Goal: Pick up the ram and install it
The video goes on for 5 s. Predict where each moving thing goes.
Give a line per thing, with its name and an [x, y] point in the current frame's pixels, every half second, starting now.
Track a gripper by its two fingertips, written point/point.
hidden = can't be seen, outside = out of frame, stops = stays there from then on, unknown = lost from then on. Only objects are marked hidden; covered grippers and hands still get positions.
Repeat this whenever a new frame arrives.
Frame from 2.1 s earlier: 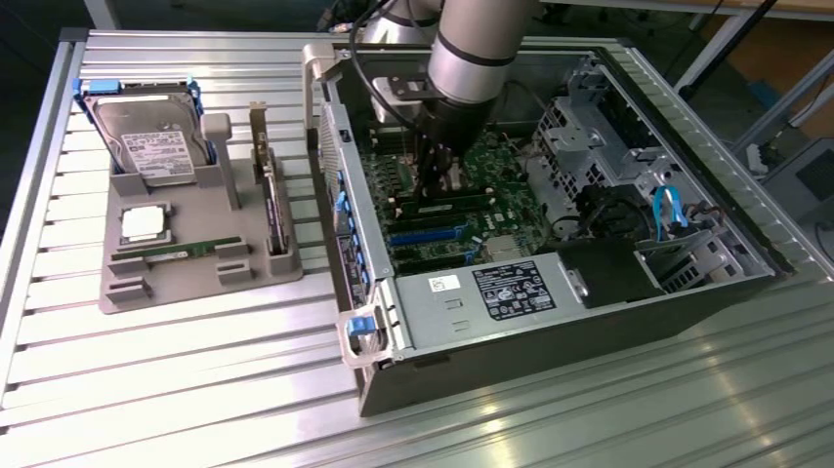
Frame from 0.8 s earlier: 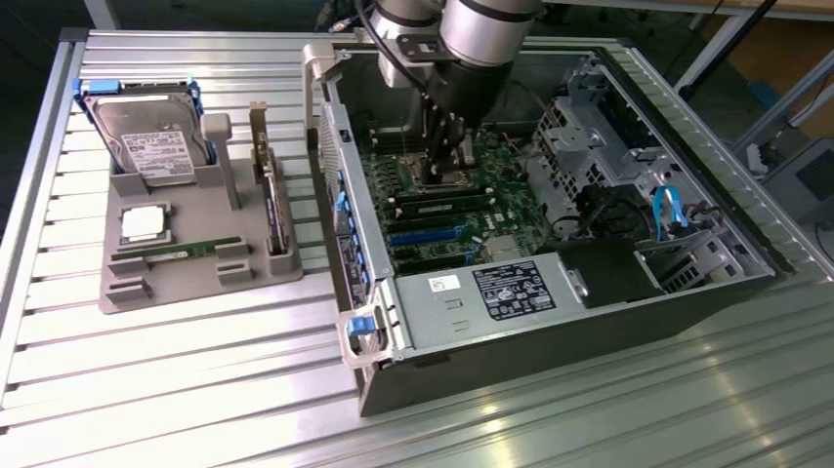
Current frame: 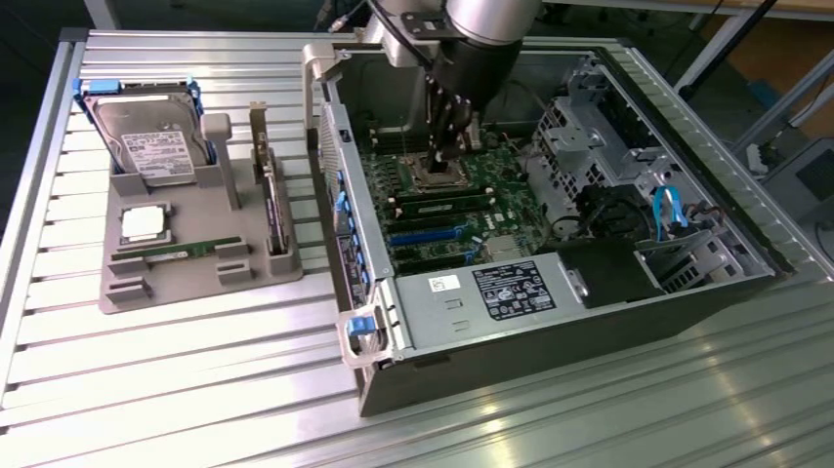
black robot gripper: [437, 173]/[437, 169] [439, 165]/[439, 161] [442, 157]/[442, 153] [445, 149]/[445, 145] [446, 145]/[446, 141] [447, 144]/[447, 140] [458, 143]/[458, 140] [470, 143]/[469, 139] [481, 142]/[480, 138] stops

